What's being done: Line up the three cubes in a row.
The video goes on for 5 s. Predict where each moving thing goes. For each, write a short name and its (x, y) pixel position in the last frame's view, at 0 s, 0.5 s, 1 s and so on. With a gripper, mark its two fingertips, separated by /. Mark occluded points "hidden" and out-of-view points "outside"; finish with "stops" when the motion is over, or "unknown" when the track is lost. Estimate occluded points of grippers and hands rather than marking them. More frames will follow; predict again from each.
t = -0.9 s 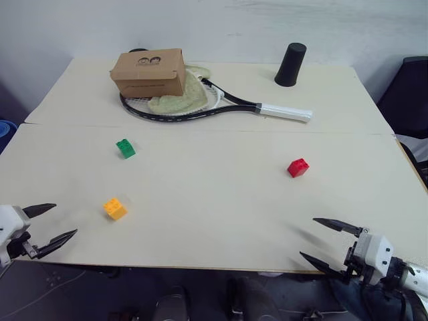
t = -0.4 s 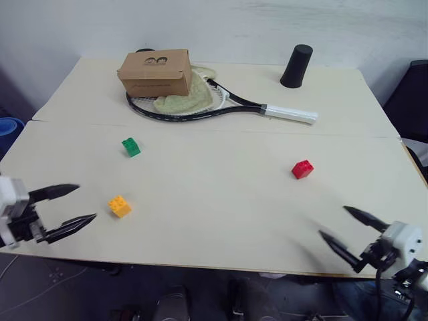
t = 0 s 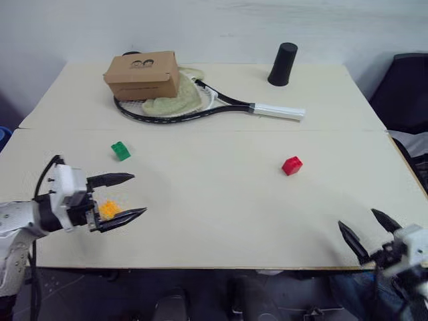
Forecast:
red cube: (292, 166) (291, 165) (290, 163) (271, 172) (256, 191) (243, 207) (246, 207) stops
green cube: (121, 151) (120, 151) (118, 152) (118, 152) (119, 151) (120, 150) (125, 149) (125, 147) (123, 148) (128, 144) (162, 166)
left gripper: (135, 176)/(147, 209) (142, 177)/(155, 209) (149, 178)/(162, 210) (122, 187)/(138, 215) (69, 204)/(92, 225) (19, 224)/(49, 238) (54, 148)/(83, 159) (96, 139)/(118, 153) (118, 140)/(139, 154) (128, 138)/(141, 148) (163, 161)/(171, 173)
right gripper: (371, 209)/(338, 221) (336, 185)/(313, 195) (302, 161)/(288, 170) (279, 157)/(271, 174) (274, 165)/(270, 191) (272, 174)/(271, 207) (272, 162)/(265, 196) (279, 156)/(268, 191) (293, 162)/(278, 195) (301, 163)/(283, 197) (300, 172)/(286, 208)

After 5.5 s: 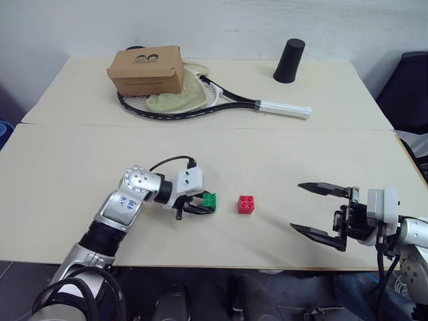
green cube: (209, 202) (217, 205) (217, 205) (215, 205) (211, 205) (216, 205) stops
yellow cube: hidden hidden hidden (124, 209) (120, 213) (126, 209) (125, 209) (149, 200) (181, 197) (184, 200) (183, 203)
left gripper: (212, 195)/(215, 211) (217, 195)/(221, 214) (215, 192)/(215, 216) (187, 162)/(188, 193) (48, 193)/(70, 216) (77, 193)/(95, 219) (112, 198)/(121, 220) (152, 191)/(155, 210) (183, 189)/(185, 206) (188, 192)/(188, 209) (180, 197)/(178, 220)
right gripper: (297, 185)/(290, 224) (295, 180)/(285, 218) (294, 184)/(284, 221) (296, 187)/(288, 223) (283, 181)/(278, 218) (276, 187)/(275, 226) (280, 193)/(279, 234) (288, 199)/(285, 240) (294, 201)/(288, 242) (291, 197)/(283, 238) (287, 197)/(279, 236)

